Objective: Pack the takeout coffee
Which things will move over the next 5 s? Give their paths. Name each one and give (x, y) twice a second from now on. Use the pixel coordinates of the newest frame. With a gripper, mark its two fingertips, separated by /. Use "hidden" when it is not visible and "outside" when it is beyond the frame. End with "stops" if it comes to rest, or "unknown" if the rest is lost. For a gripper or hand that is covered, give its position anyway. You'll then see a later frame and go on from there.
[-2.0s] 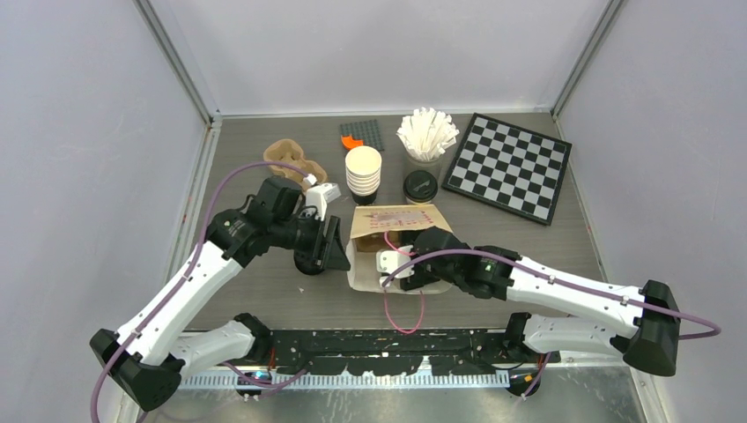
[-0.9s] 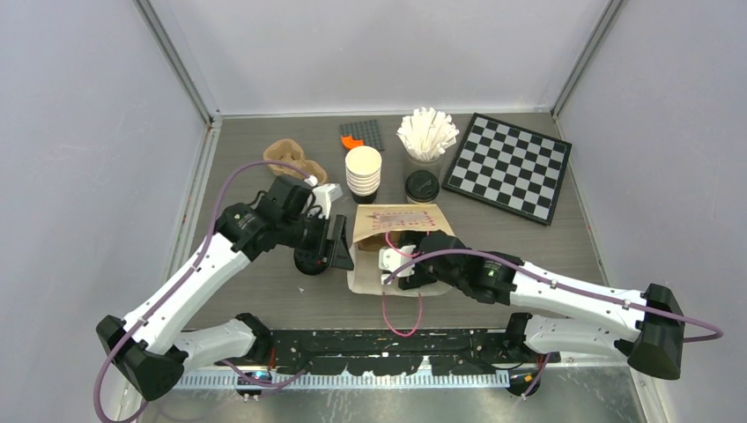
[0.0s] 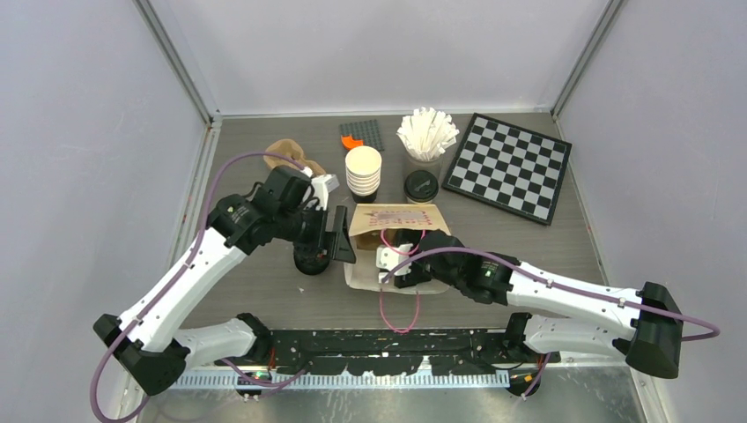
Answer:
coffee cup with black lid: hidden (404, 231) (402, 231) (397, 232) (384, 233) (374, 235) (373, 236) (372, 237) stops
robot's left gripper: (330, 256)/(355, 259) (330, 242)/(355, 243) (331, 253)/(344, 254) (343, 257)/(344, 257) (345, 264)/(346, 264) stops
robot's right gripper: (407, 259)/(410, 228) (398, 253)/(403, 221) (395, 254)/(399, 222) (394, 254)/(395, 222) (384, 257)/(381, 226) (374, 253)/(371, 222) (376, 257)/(371, 227) (377, 259)/(370, 229) (375, 257)/(368, 229) stops

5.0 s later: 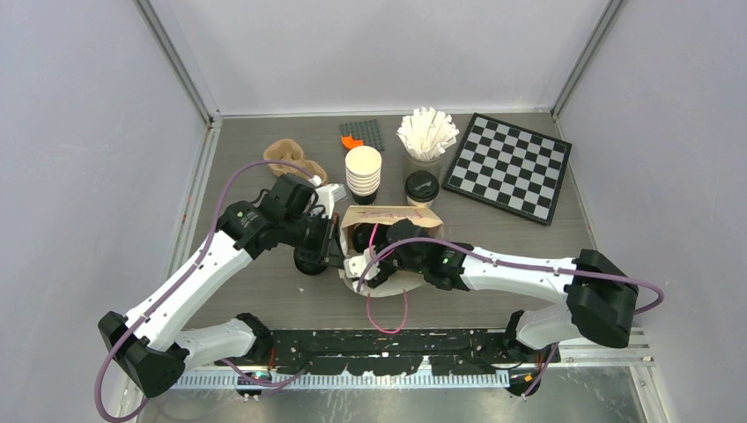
robot's right gripper: (372, 254)/(367, 226) (370, 253)/(365, 225) (372, 254)/(367, 224) (374, 257)/(369, 225) (381, 261)/(375, 229) (385, 262)/(380, 229) (383, 253)/(381, 237) (372, 250)/(371, 240) (365, 245)/(364, 237) stops

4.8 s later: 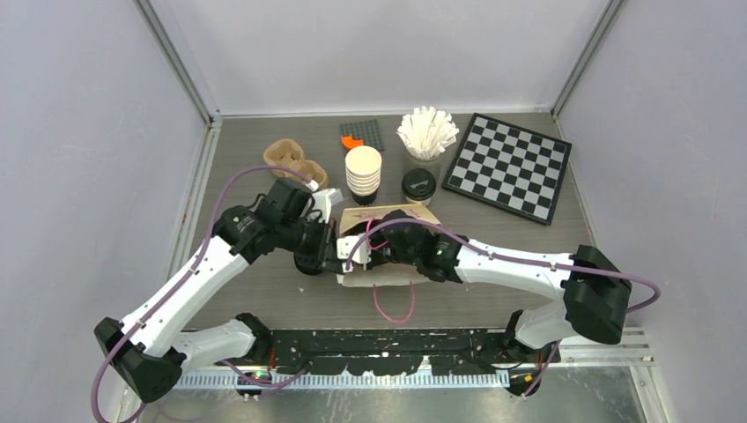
paper bag with pink handles: (390, 245) (390, 245) (390, 245) (389, 245) (386, 240) (388, 236) stops
robot's left gripper: (344, 271)/(345, 271) (343, 269)/(344, 270) (344, 270)/(345, 270) (350, 268)/(350, 268) (354, 261)/(355, 261) (355, 260)/(356, 260) (358, 256)/(359, 256) (360, 246)/(366, 246) (348, 228)/(366, 228) (286, 211)/(317, 208) (281, 196)/(304, 188)
robot's right gripper: (362, 243)/(362, 235) (361, 241)/(362, 233) (366, 246)/(366, 233) (377, 251)/(378, 235) (385, 232)/(394, 209) (415, 197)/(445, 179) (427, 193)/(452, 183) (434, 201)/(442, 198) (436, 202)/(443, 200) (429, 192)/(464, 184) (446, 184)/(484, 177)

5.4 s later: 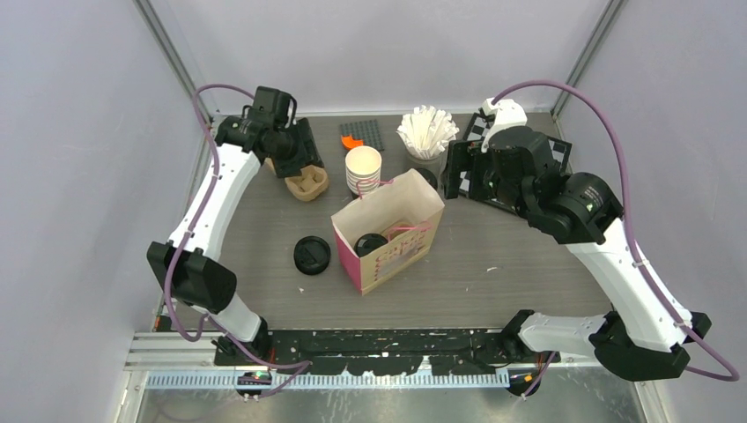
paper bag with pink handles: (386, 233) (386, 233) (386, 233) (387, 234) (399, 234) (420, 234) (425, 234) (429, 233) (435, 233) (453, 230) (468, 229)
coffee cup with black lid: (371, 249) (371, 249) (371, 249) (372, 249) (381, 247) (397, 245) (400, 244) (405, 243) (410, 241) (428, 238) (442, 235)
robot's left gripper: (302, 173)/(322, 164) (322, 189)/(337, 183) (325, 198)/(340, 192) (322, 202)/(337, 197) (320, 205)/(335, 200) (323, 206)/(339, 201) (325, 206)/(341, 200) (359, 219)/(372, 216) (373, 225)/(386, 223) (372, 216)/(387, 215) (354, 206)/(369, 204)
robot's right gripper: (443, 176)/(483, 171) (434, 187)/(470, 179) (417, 194)/(439, 184) (435, 190)/(436, 189) (451, 199)/(451, 199) (481, 205)/(481, 205) (501, 205)/(503, 205) (465, 176)/(489, 175) (471, 204)/(494, 203) (508, 206)/(508, 206) (516, 200)/(522, 200)

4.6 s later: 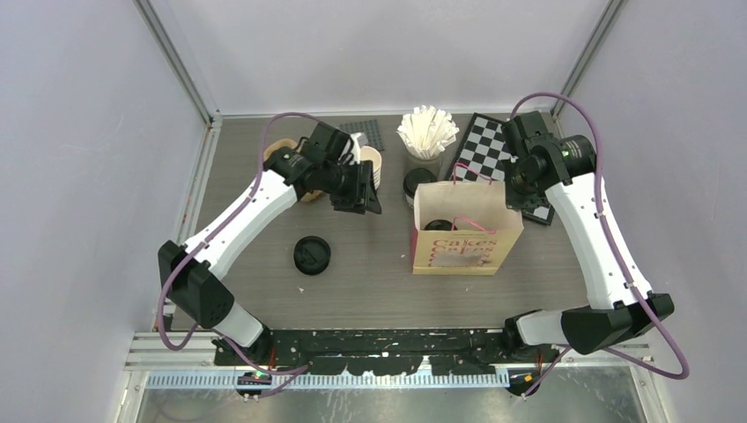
robot's left gripper: (365, 211)/(380, 210) (354, 205)/(370, 203) (372, 179)/(389, 175) (388, 198)/(404, 186) (396, 194)/(410, 180) (398, 197)/(411, 184) (403, 198)/(414, 185) (403, 194)/(413, 182) stops
robot's right gripper: (517, 208)/(518, 208) (508, 189)/(531, 189) (508, 173)/(538, 175) (511, 182)/(542, 185) (508, 188)/(538, 191) stops

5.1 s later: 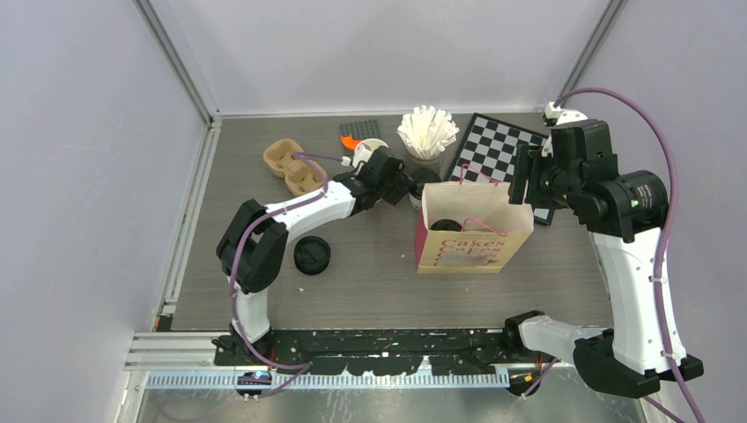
paper bag with pink handles: (472, 229) (472, 229) (472, 229) (472, 229) (472, 229) (472, 229) (449, 232) (423, 238) (398, 244) (381, 249) (381, 249)
coffee cup with black lid: (446, 235) (446, 235) (446, 235) (446, 235) (446, 235) (446, 235) (423, 238) (398, 246) (375, 254) (360, 259) (360, 259)
robot's left gripper: (407, 191)/(414, 181) (406, 193)/(415, 183) (396, 181)/(410, 170) (394, 184)/(411, 177) (414, 209)/(430, 206) (420, 211)/(421, 210) (404, 215)/(404, 215) (347, 227)/(348, 227) (327, 242)/(330, 242) (317, 244)/(332, 241) (316, 244)/(332, 240)
robot's right gripper: (512, 191)/(543, 192) (512, 188)/(543, 190) (492, 150)/(529, 157) (497, 152)/(534, 161) (502, 168)/(539, 177) (500, 177)/(537, 186) (499, 177)/(536, 187) (478, 166)/(515, 175) (433, 176)/(466, 177) (416, 183)/(447, 178) (410, 188)/(438, 181)

